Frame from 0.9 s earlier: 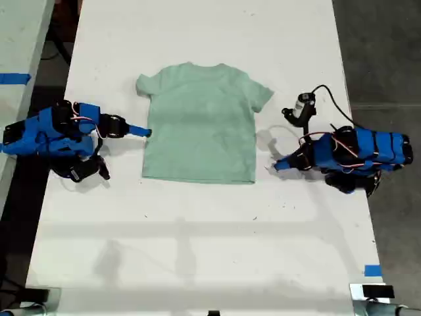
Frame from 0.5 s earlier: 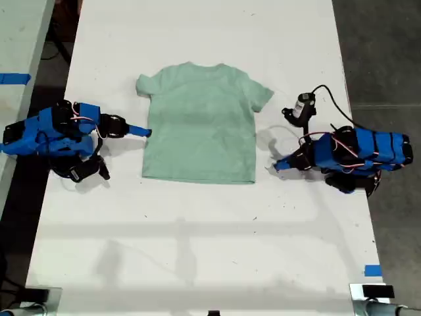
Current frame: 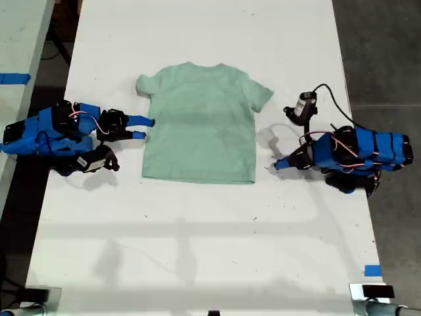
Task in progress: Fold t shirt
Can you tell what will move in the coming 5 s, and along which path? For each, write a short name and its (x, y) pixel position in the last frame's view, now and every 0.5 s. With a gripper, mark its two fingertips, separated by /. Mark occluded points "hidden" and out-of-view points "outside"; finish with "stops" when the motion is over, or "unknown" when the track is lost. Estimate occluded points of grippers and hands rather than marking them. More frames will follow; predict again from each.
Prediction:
robot's left gripper: (148, 136)/(153, 130) (149, 109)/(150, 106) (134, 82)/(137, 80) (134, 81)/(137, 79) (133, 80)/(136, 79) (133, 80)/(136, 79) (133, 81)/(134, 80) stops
robot's right gripper: (280, 164)/(278, 166) (282, 108)/(278, 108) (272, 85)/(260, 84) (270, 88)/(268, 88) (231, 97)/(230, 97) (219, 109)/(207, 116) (261, 128)/(260, 128) (279, 146)/(279, 146) stops

